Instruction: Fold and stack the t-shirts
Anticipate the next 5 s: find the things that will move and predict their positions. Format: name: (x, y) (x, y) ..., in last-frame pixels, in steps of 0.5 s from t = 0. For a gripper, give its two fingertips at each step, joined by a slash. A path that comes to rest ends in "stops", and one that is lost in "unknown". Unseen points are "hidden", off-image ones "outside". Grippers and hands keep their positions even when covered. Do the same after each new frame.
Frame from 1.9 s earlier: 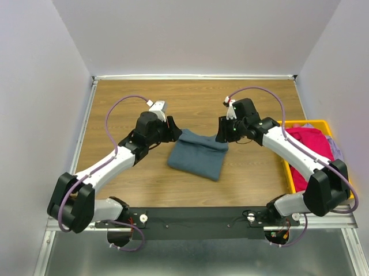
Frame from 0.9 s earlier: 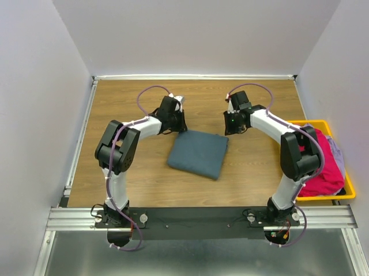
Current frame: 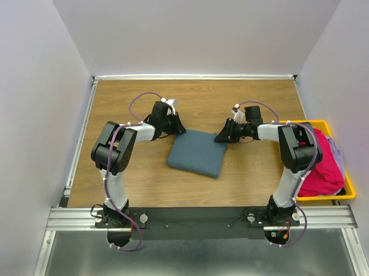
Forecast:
folded blue-gray t-shirt: (198, 153) (198, 147) (198, 146) (198, 145) (197, 145) (196, 143) (195, 143) (195, 143) (195, 144) (199, 142) (202, 141)
robot's left gripper: (184, 130)/(185, 130) (177, 122)/(183, 121) (182, 149)/(183, 149) (178, 152)/(178, 152) (165, 137)/(172, 136) (160, 146)/(168, 145) (175, 155)/(176, 155) (171, 157)/(172, 157) (175, 117)/(175, 117) (169, 124)/(173, 123) (138, 112)/(156, 108)
robot's right gripper: (215, 139)/(217, 140) (215, 126)/(218, 128) (196, 154)/(198, 156) (199, 155)/(200, 157) (182, 152)/(183, 153) (179, 155)/(181, 157) (201, 147)/(204, 148) (215, 152)/(217, 153) (211, 120)/(213, 121) (222, 121)/(224, 123) (226, 130)/(235, 134)

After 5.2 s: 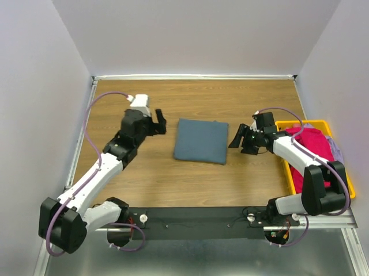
folded blue-gray t-shirt: (202, 141) (202, 141) (202, 141) (202, 141) (201, 141) (201, 140) (203, 135) (222, 117) (253, 99) (275, 92) (287, 93)
robot's left gripper: (147, 120)/(165, 121) (207, 146)/(219, 160) (227, 160)/(232, 171) (219, 159)/(222, 167) (216, 158)/(216, 158) (218, 152)/(218, 152) (221, 151)/(223, 153) (194, 121)/(207, 129) (152, 126)/(169, 127) (150, 131)/(168, 131) (151, 133)/(168, 133)
robot's right gripper: (230, 146)/(241, 151) (238, 146)/(252, 153) (243, 147)/(259, 155) (243, 147)/(258, 155) (234, 143)/(247, 152) (222, 138)/(230, 148) (216, 142)/(216, 142) (235, 115)/(235, 115) (271, 93)/(271, 93) (288, 90)/(288, 90) (295, 91)/(301, 89)

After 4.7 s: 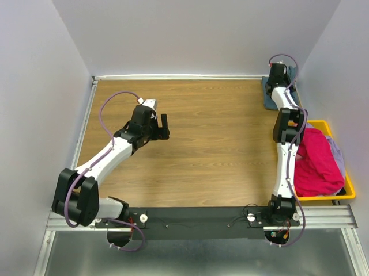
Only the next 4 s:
folded blue-gray t-shirt: (281, 91) (290, 94) (290, 94) (289, 94) (286, 93) (286, 95) stops
robot's left gripper: (151, 132)/(168, 132) (151, 133)/(168, 133) (151, 132)/(169, 132) (149, 138)/(166, 138) (148, 140)/(166, 139) (148, 142)/(165, 142) (141, 136)/(159, 135) (98, 120)/(120, 111) (74, 141)/(96, 129)
robot's right gripper: (294, 90)/(294, 90) (294, 90)/(305, 86) (282, 85)/(291, 85) (273, 89)/(279, 91) (265, 92)/(269, 95) (267, 96)/(272, 97) (267, 92)/(279, 97) (293, 78)/(313, 87) (305, 115)/(328, 124)

